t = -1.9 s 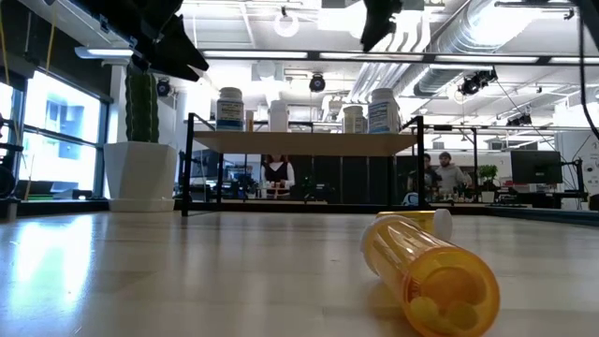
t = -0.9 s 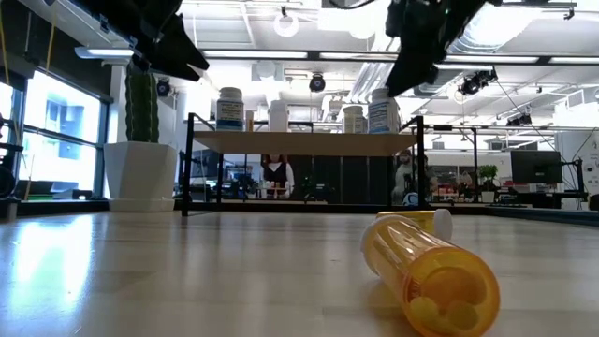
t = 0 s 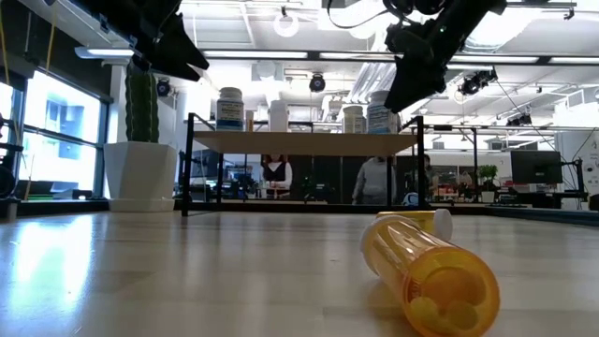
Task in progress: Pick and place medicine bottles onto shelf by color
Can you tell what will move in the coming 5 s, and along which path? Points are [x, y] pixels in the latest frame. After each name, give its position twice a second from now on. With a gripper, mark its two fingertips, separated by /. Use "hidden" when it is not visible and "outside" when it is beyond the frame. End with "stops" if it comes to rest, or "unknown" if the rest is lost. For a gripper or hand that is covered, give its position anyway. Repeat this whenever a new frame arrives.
robot's left gripper: [200, 79]/[208, 69] [201, 77]/[208, 65] [200, 62]/[198, 39] [189, 49]/[179, 21] [184, 46]/[172, 17] [186, 47]/[175, 19] [186, 47]/[175, 19] [186, 47]/[175, 19] [186, 47]/[175, 19] [186, 47]/[175, 20] [184, 51]/[173, 24]
robot's right gripper: [386, 108]/[392, 113] [399, 81]/[404, 95] [429, 45]/[447, 69] [555, 29]/outside outside outside outside outside outside outside outside

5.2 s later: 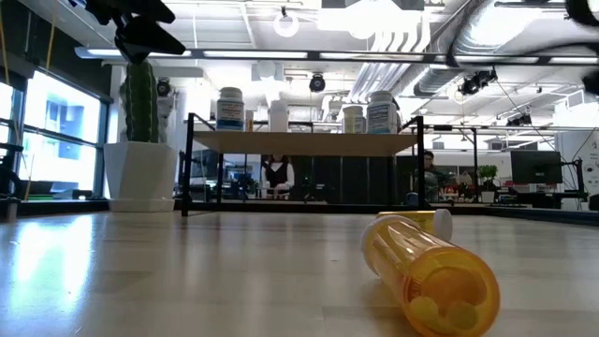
pink pill bottle: hidden [428, 68] [346, 38] [281, 7] [269, 10] [268, 10] [266, 10] [265, 9] [264, 11] [261, 21] [267, 40]
robot's left gripper: [183, 51]/[173, 23] [181, 48]/[171, 15] [187, 22]/outside [214, 17]/outside [246, 13]/outside [267, 22]/outside [265, 13]/outside [263, 6]/outside [263, 7]/outside [263, 26]/[256, 8] [269, 48]/[267, 36]
robot's right gripper: outside [515, 100]/[536, 118] [332, 37]/[346, 55] [277, 3]/[287, 19] [269, 12]/[276, 26] [267, 10]/[274, 24] [266, 14]/[273, 28] [265, 14]/[272, 28] [264, 11]/[274, 29] outside/[289, 15] outside/[322, 11]

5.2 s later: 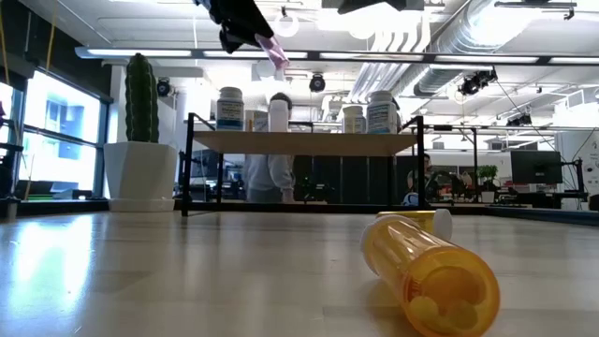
pink pill bottle: [270, 47] [266, 26] hidden hidden hidden [312, 65] [312, 83] [311, 100] [311, 115] stops
robot's left gripper: [270, 46]/[270, 37] [264, 26]/[266, 22] outside outside [301, 23]/[303, 19] [312, 63]/[313, 59] [307, 92]/[308, 88] [310, 98]/[310, 95] [310, 109]/[311, 106] stops
robot's right gripper: outside/[338, 15] [354, 11]/[366, 20] [367, 32]/[378, 37] [374, 39]/[385, 44] stops

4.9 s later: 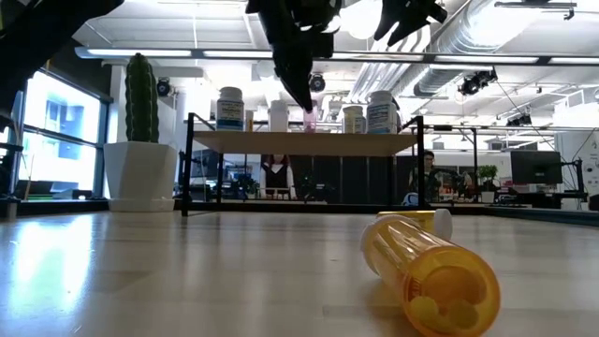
robot's left gripper: [307, 111]/[307, 108] [307, 110]/[307, 108] [307, 109]/[306, 107] [306, 95]/[305, 94] [295, 67]/[294, 59] [277, 19]/[271, 2] outside [192, 34]/[179, 12] [162, 40]/[141, 10] [138, 29]/outside [133, 27]/outside
robot's right gripper: [376, 42]/[388, 47] [376, 42]/[388, 47] [376, 42]/[388, 47] [376, 42]/[388, 47] [372, 37]/[384, 46] [377, 23]/[391, 37] [381, 4]/[396, 24] [390, 15]/[407, 36] [398, 64]/[419, 80] [409, 137]/[430, 142] [415, 193]/[435, 189]

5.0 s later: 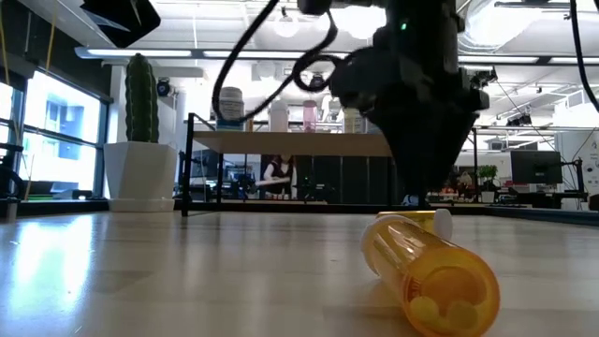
yellow pill bottle with white cap: [414, 226] [414, 226] [414, 225] [394, 201] [324, 124] hidden hidden hidden hidden hidden hidden
robot's left gripper: [133, 27]/outside [133, 27]/outside [133, 27]/outside [128, 25]/outside [114, 23]/outside [103, 18]/outside outside outside outside outside outside
robot's right gripper: [415, 193]/[435, 189] [429, 232]/[446, 222] [437, 239]/[449, 231] [447, 230]/[455, 227] [336, 127]/[348, 135] [286, 50]/[296, 66] outside outside outside outside outside

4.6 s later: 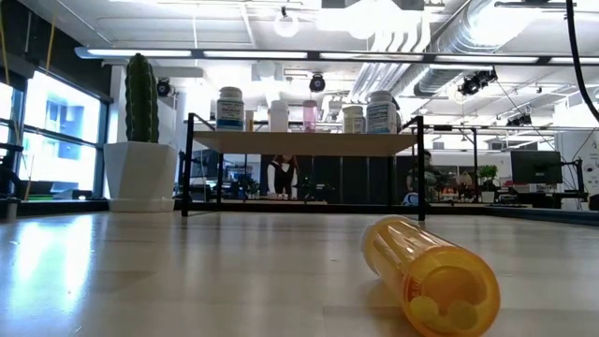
robot's left gripper: outside outside outside outside outside outside outside outside [259, 9]/outside [261, 34]/[263, 22] [260, 43]/[263, 33]
robot's right gripper: outside outside outside outside outside outside outside outside [287, 2]/outside [304, 9]/outside outside

